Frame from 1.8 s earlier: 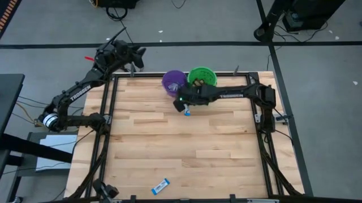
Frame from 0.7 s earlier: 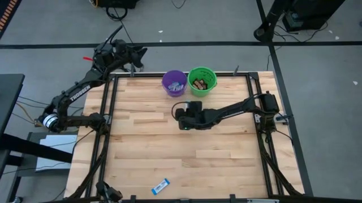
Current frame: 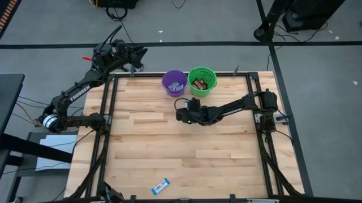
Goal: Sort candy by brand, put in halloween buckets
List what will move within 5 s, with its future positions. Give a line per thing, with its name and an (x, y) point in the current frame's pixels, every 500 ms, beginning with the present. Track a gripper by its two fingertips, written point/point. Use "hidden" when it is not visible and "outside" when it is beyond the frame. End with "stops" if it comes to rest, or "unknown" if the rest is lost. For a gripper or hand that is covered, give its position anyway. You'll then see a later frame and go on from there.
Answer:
blue and white candy bar: (187, 109) (184, 108) (182, 112) (168, 113) (154, 103) (161, 92) (168, 81) (175, 73) hidden hidden hidden
robot's left gripper: (144, 46)/(148, 49) (145, 47)/(148, 50) (145, 48)/(149, 50) (145, 48)/(149, 50) (146, 48)/(149, 51) (146, 47)/(149, 50) (147, 48)/(149, 50) (149, 51)/(150, 54) (149, 51)/(151, 55) (142, 61)/(139, 67) (123, 73)/(119, 79)
robot's right gripper: (183, 109)/(189, 108) (177, 110)/(185, 110) (182, 115)/(183, 115) (168, 115)/(169, 115) (154, 106)/(155, 105) (155, 95)/(155, 95) (172, 77)/(173, 77) (174, 76)/(175, 76) (173, 73)/(177, 70) (160, 89)/(163, 85) (160, 121)/(161, 115)

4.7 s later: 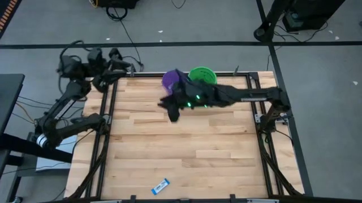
robot's left gripper: (131, 64)/(127, 72) (112, 88)/(109, 93) (104, 102)/(104, 106) (112, 96)/(113, 100) (113, 98)/(116, 101) (125, 95)/(126, 97) (130, 101)/(129, 104) (132, 118)/(130, 121) (132, 121)/(128, 121) (121, 104)/(116, 109) (142, 119)/(142, 124)
robot's right gripper: (158, 102)/(161, 97) (161, 119)/(163, 113) (161, 121)/(164, 115) (161, 118)/(164, 112) (162, 114)/(166, 109) (162, 111)/(166, 106) (162, 106)/(165, 101) (160, 103)/(164, 98) (160, 104)/(163, 99) (159, 107)/(162, 101) (160, 109)/(163, 103)

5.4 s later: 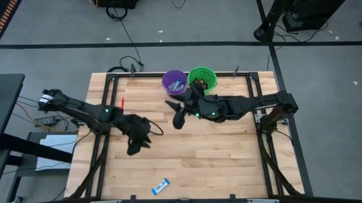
blue and white candy bar: (161, 187) (161, 187) (161, 187) (161, 187) (161, 187) hidden hidden hidden (160, 182) hidden (141, 109)
robot's left gripper: (151, 142)/(150, 146) (156, 163)/(155, 166) (159, 177)/(159, 181) (160, 179)/(162, 185) (161, 179)/(163, 187) (161, 179)/(163, 188) (162, 177)/(164, 184) (163, 179)/(163, 180) (165, 170)/(166, 171) (170, 140)/(171, 141) (151, 112)/(152, 113)
robot's right gripper: (165, 101)/(169, 96) (179, 91)/(182, 85) (184, 97)/(187, 91) (184, 100)/(187, 93) (184, 102)/(187, 95) (184, 104)/(186, 97) (184, 104)/(186, 97) (184, 104)/(186, 97) (185, 104)/(186, 96) (205, 90)/(207, 83) (210, 87)/(214, 80)

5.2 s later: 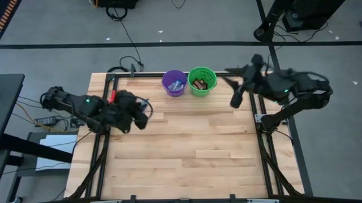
blue and white candy bar: (141, 109) (126, 91) (128, 92) (150, 80) (167, 72) (170, 74) (172, 81) (173, 85) stops
robot's left gripper: (146, 103)/(147, 105) (129, 87)/(130, 88) (129, 87)/(130, 87) (151, 77)/(151, 77) (169, 70)/(170, 71) (172, 69)/(173, 70) (175, 68)/(176, 70) (162, 74)/(164, 78) (149, 90)/(151, 94) (148, 101)/(149, 105) (135, 100)/(137, 104)
robot's right gripper: (219, 78)/(223, 71) (239, 67)/(243, 61) (262, 44)/(270, 42) (262, 41)/(269, 40) (254, 45)/(262, 43) (254, 45)/(262, 43) (250, 47)/(257, 45) (254, 54)/(259, 50) (251, 72)/(254, 66) (249, 77)/(250, 72) (248, 93)/(247, 89)

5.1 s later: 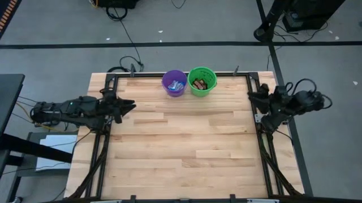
robot's left gripper: (135, 101)/(137, 105) (136, 105)/(139, 109) (143, 116)/(146, 119) (146, 124)/(146, 128) (147, 119)/(147, 122) (147, 115)/(148, 118) (148, 119)/(148, 123) (145, 112)/(145, 116) (136, 104)/(136, 108) (140, 111)/(141, 115) (141, 112)/(142, 116)
robot's right gripper: (248, 97)/(247, 92) (238, 113)/(237, 109) (233, 122)/(231, 119) (229, 121)/(228, 118) (228, 117)/(228, 116) (229, 119)/(229, 118) (230, 127)/(230, 127) (231, 122)/(231, 122) (230, 123)/(230, 122) (229, 126)/(229, 126) (228, 127)/(228, 126)

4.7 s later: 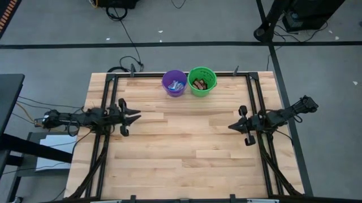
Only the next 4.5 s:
robot's right gripper: (228, 127)/(228, 127) (227, 118)/(227, 118) (228, 114)/(228, 113) stops

